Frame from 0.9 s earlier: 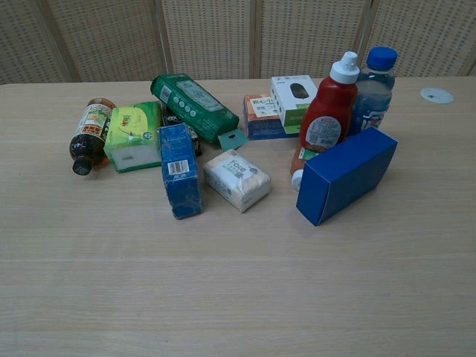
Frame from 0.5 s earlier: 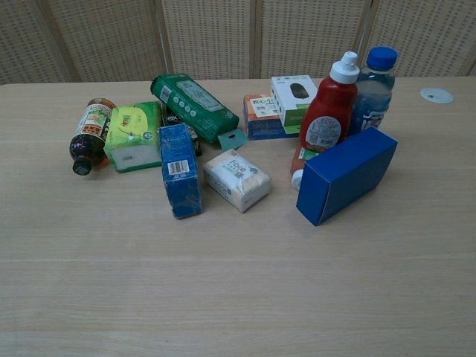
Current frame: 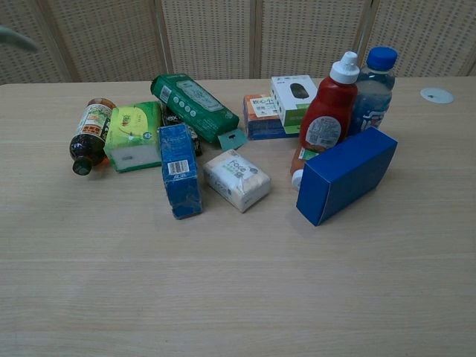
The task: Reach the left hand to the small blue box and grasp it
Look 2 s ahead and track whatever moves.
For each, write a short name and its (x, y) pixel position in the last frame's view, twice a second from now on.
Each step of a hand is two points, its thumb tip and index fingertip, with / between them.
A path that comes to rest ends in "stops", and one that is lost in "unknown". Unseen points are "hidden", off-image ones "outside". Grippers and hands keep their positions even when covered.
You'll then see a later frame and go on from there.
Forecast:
small blue box with barcode: (180, 171) (180, 171) (180, 171) (178, 169) (159, 115)
five-fingered robot hand: (0, 104)/(37, 49) (79, 157)/(149, 101) (134, 177)/(198, 133) (159, 183)/(204, 153) (148, 132)/(177, 104)

